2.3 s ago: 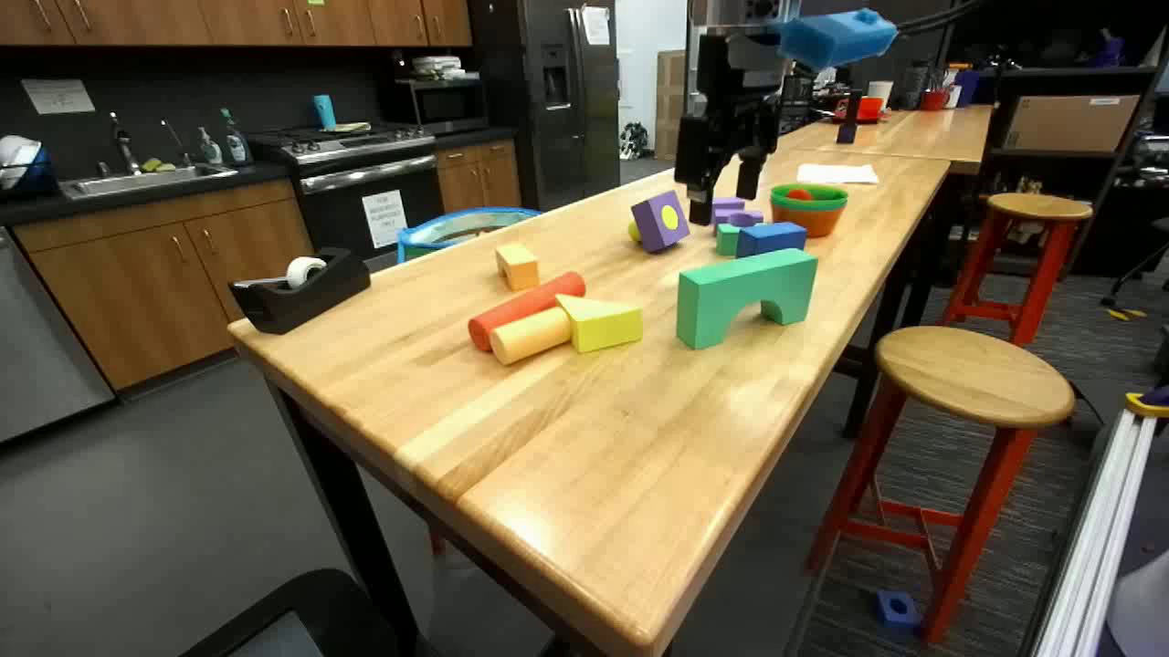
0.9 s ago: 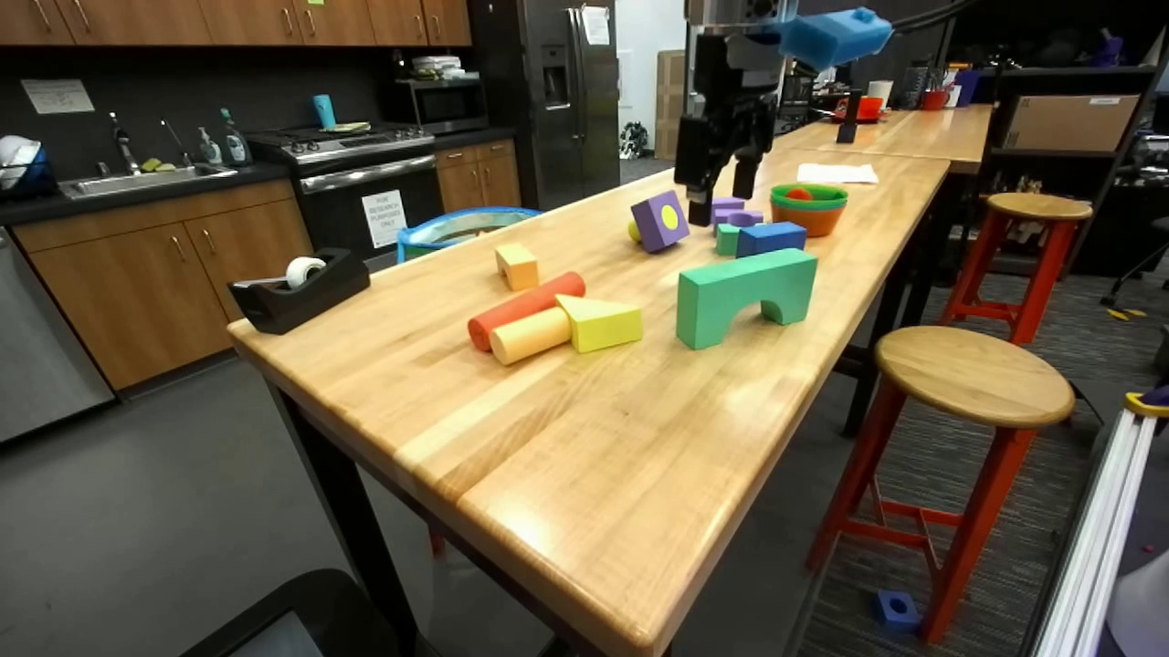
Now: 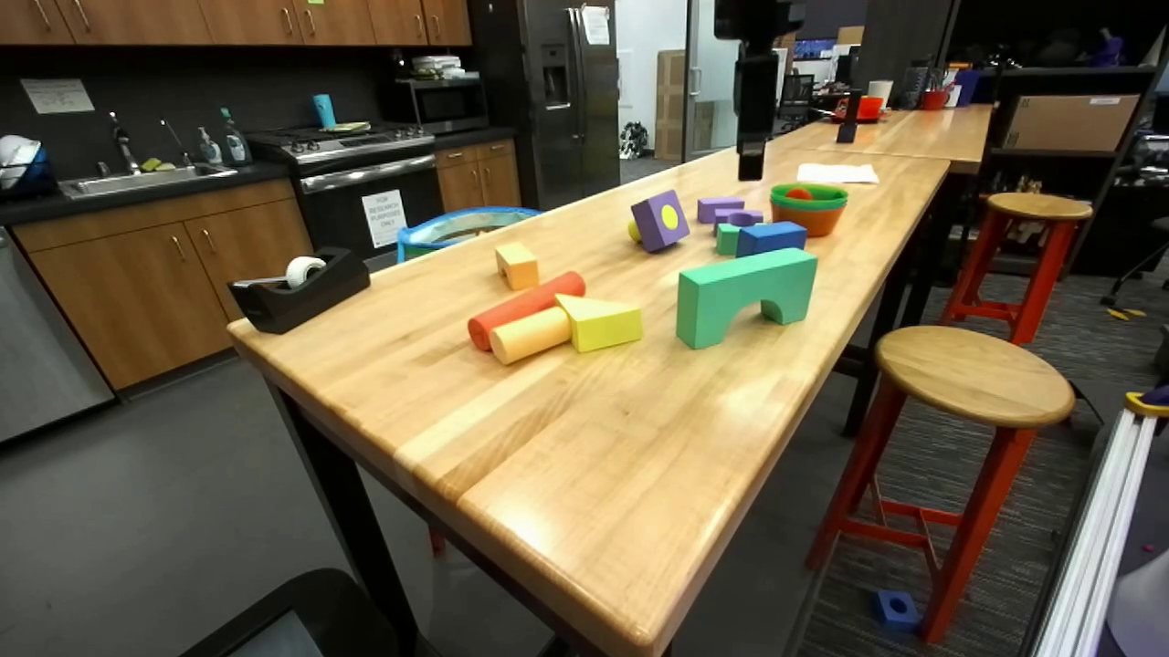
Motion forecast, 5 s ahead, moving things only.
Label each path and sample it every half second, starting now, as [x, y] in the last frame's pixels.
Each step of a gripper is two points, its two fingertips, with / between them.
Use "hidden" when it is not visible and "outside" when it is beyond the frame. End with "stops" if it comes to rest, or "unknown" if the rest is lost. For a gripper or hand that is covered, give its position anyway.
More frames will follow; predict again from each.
blue rectangular block: [771, 252] [771, 252] [771, 252] [771, 252] [771, 252] [773, 253] [775, 252] [766, 239] [754, 186] [750, 165] [746, 169]
gripper: [746, 157]/[750, 181] [765, 182]/[780, 205] [764, 198]/[798, 226] [762, 206]/[805, 233] [761, 216]/[807, 243] [765, 233]/[806, 256] [772, 248]/[792, 260] [766, 231]/[781, 244] [755, 169]/[767, 186] [749, 145]/[764, 163] [744, 151]/[763, 169]

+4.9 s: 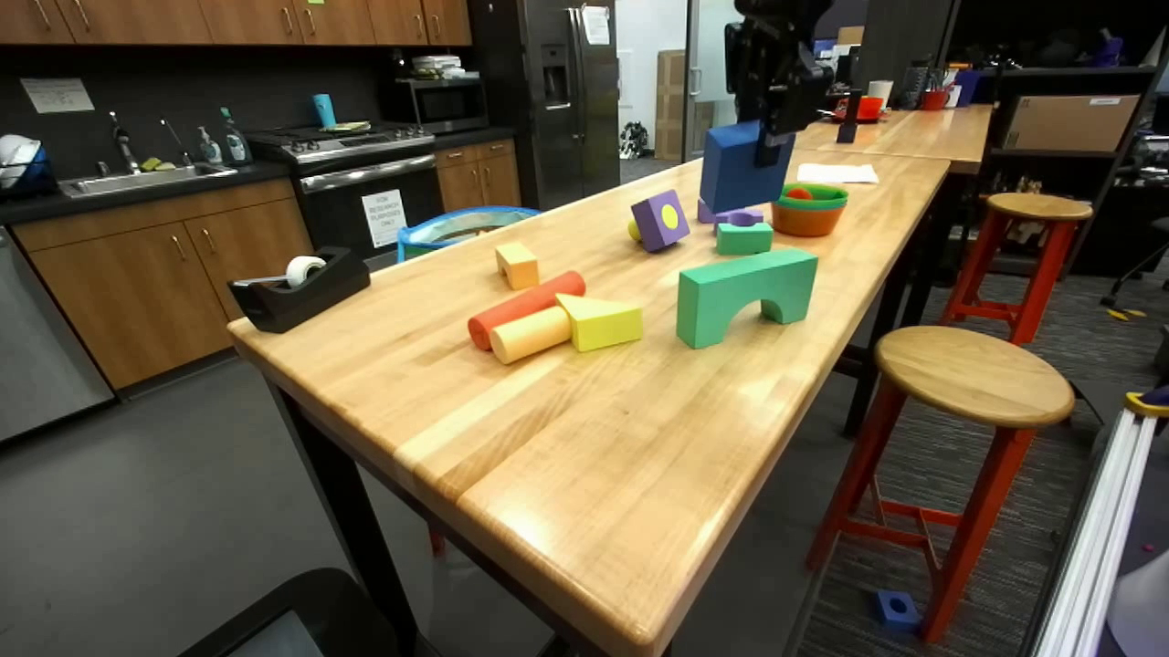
blue rectangular block: [745, 166] [754, 190] [762, 215] [765, 225] stops
gripper: [744, 148]/[762, 166] [749, 177]/[772, 192] [760, 201]/[787, 212] [761, 214]/[788, 225] [759, 213]/[787, 224] [757, 209]/[784, 220] [755, 209]/[782, 220] [755, 207]/[781, 217] [755, 208]/[780, 218] [756, 214]/[781, 224] [747, 207]/[793, 224]

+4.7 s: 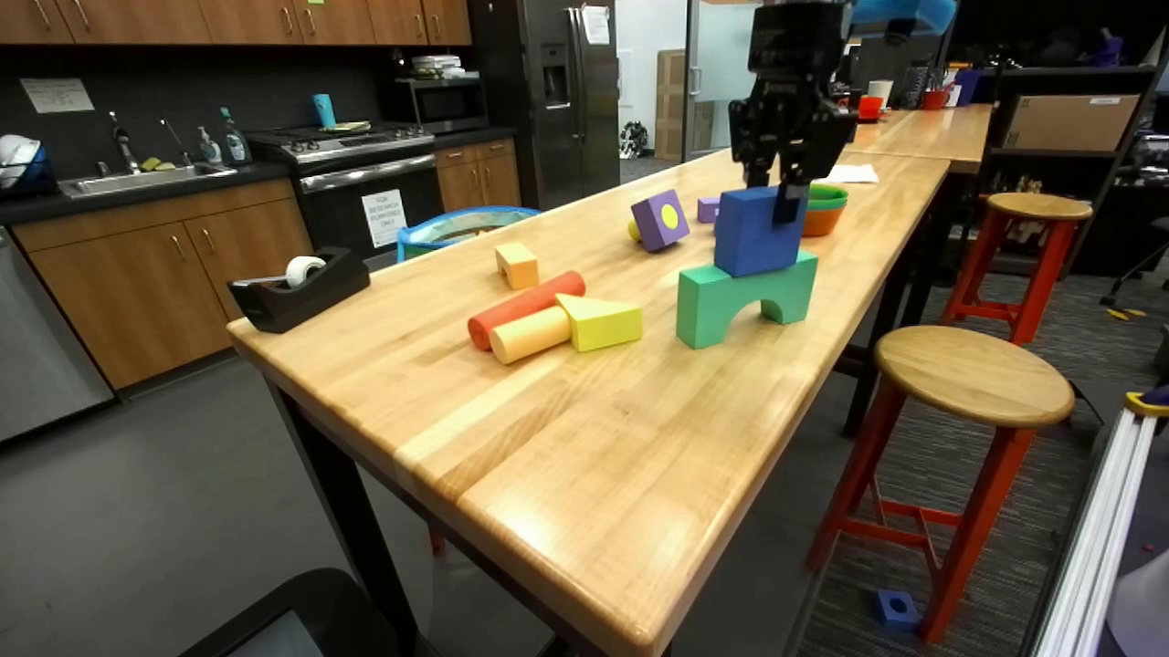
gripper: [754, 214]/[782, 225] [745, 202]/[799, 221] [736, 187]/[792, 209] [722, 136]/[772, 163] [726, 88]/[741, 123] [741, 93]/[735, 128] [716, 104]/[705, 142] [686, 118]/[677, 163] [690, 112]/[676, 156] [733, 107]/[712, 143] [761, 135]/[750, 164]

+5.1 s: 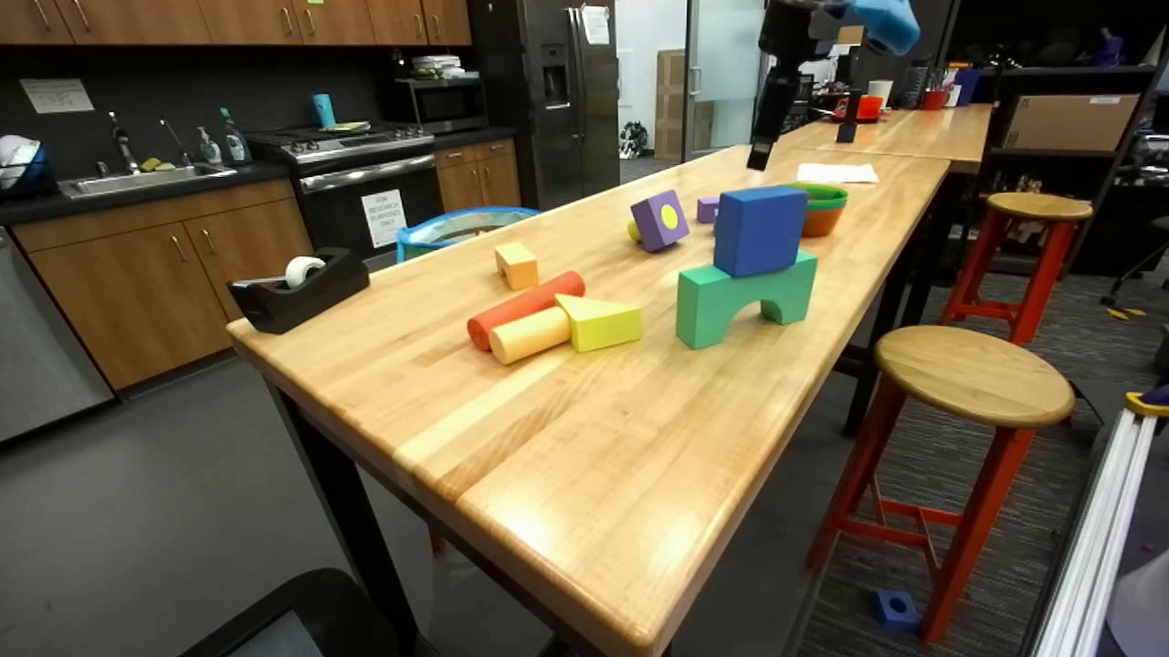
gripper: [763, 141]/[754, 170] [759, 175]/[763, 204] [758, 197]/[766, 227] [756, 205]/[765, 235] [742, 219]/[751, 249] [743, 223]/[753, 252] [730, 208]/[738, 236] [730, 211]/[740, 240] [737, 223]/[748, 251] [740, 241]/[745, 255] [740, 244]/[743, 251]

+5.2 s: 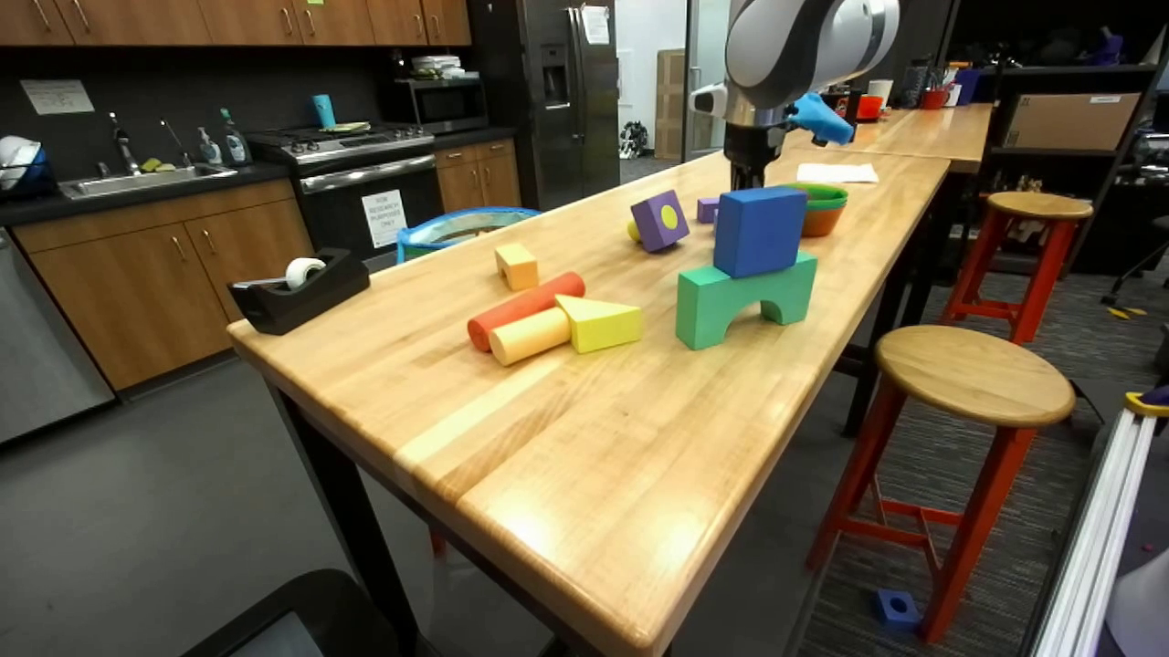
small green notched block: hidden [743, 161] [746, 137] [750, 108] [772, 89] [808, 44] [843, 7] [830, 38] [789, 89] [775, 111] [769, 134]
gripper: [739, 236]/[742, 243] [739, 178]/[742, 186] [741, 138]/[745, 149] [738, 108]/[742, 122] [763, 97]/[769, 113] [802, 50]/[809, 67] [838, 5]/[852, 19] [819, 57]/[839, 64] [778, 109]/[797, 114] [767, 124]/[783, 129] [762, 148]/[776, 153]

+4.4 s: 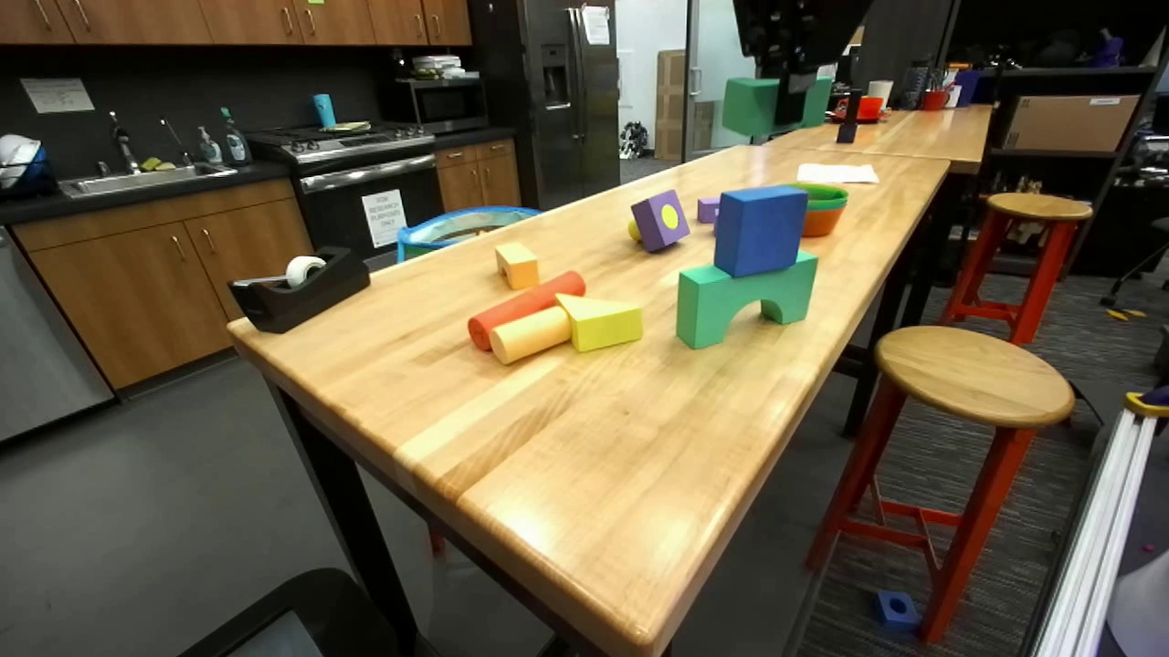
small green notched block: [776, 106] [770, 130] [763, 153] [765, 159] [765, 161] [765, 161] [766, 165] stops
gripper: [769, 121]/[785, 126] [763, 142]/[777, 148] [759, 166]/[772, 171] [760, 173]/[773, 178] [760, 176]/[774, 180] [762, 176]/[777, 180] [764, 177]/[779, 181] [760, 177]/[791, 184] [748, 164]/[810, 177] [743, 136]/[804, 151] [759, 50]/[795, 70]

